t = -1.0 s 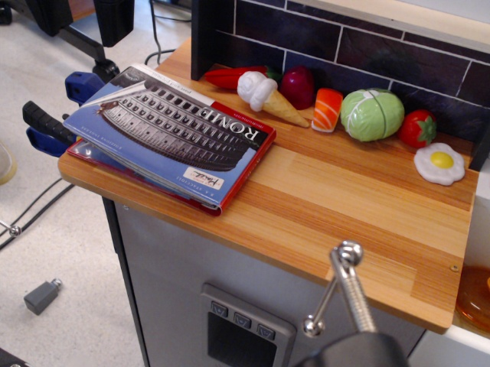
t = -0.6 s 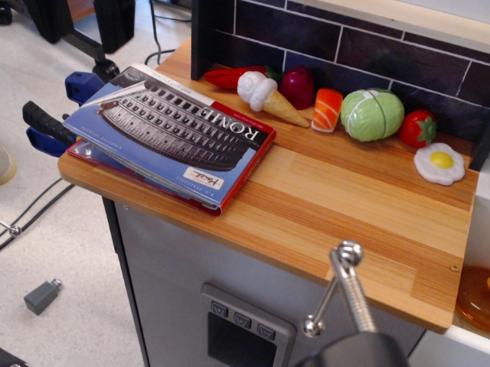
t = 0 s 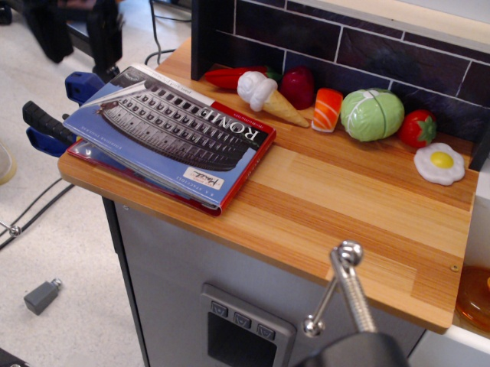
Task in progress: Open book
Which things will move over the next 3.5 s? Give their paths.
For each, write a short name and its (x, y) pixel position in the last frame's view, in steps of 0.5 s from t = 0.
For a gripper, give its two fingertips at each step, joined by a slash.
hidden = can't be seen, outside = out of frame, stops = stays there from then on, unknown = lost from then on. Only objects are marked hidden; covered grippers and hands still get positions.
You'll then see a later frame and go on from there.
blue and red Rome book: (171, 138) (171, 138) (171, 138) (171, 138) (169, 130) (173, 121) (187, 128) (199, 134)
black robot gripper: (58, 60)/(106, 68) (64, 112)/(109, 120) (71, 119)/(113, 127) (71, 120)/(112, 130) (67, 99)/(113, 109) (104, 68)/(157, 70) (192, 58)/(258, 45) (262, 50)/(338, 24)

